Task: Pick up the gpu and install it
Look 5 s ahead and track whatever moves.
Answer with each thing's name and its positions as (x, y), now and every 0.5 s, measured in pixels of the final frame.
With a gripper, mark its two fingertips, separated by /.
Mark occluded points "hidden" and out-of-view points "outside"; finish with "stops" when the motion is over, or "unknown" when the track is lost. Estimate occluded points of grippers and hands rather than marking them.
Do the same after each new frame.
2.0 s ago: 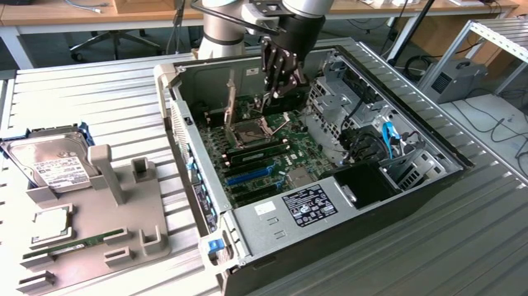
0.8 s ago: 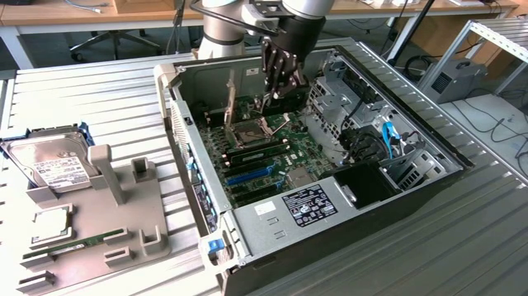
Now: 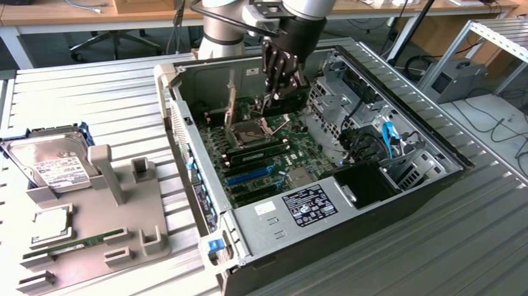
green graphics card with metal bracket: (264, 108) (265, 110) (266, 113) (267, 115) (268, 118) (269, 120) stops
gripper: (270, 98)/(273, 104) (270, 99)/(274, 105) (271, 101)/(275, 107) (273, 105)/(277, 111) (275, 109)/(279, 115) stops

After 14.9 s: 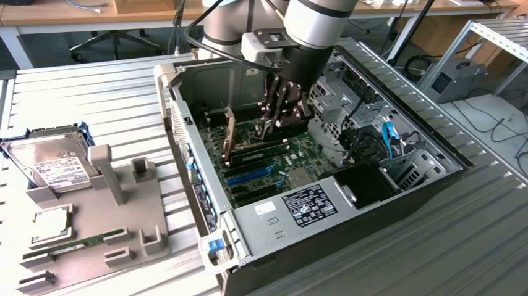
green graphics card with metal bracket: (263, 136) (263, 136) (262, 136) (262, 137) (262, 137) (261, 137) (260, 138) (259, 139) (258, 140) (257, 141) (254, 142)

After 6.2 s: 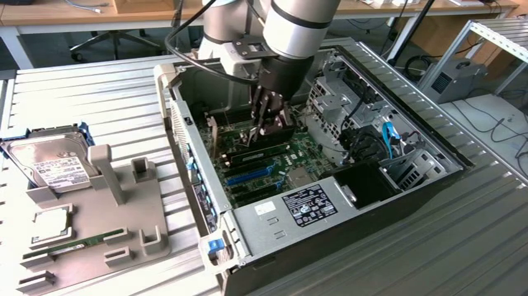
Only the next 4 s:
gripper: (256, 131)/(260, 138) (254, 132)/(257, 139) (254, 133)/(257, 140) (254, 135)/(258, 141) (255, 136)/(258, 143) (255, 138)/(259, 145) (256, 139)/(259, 146) stops

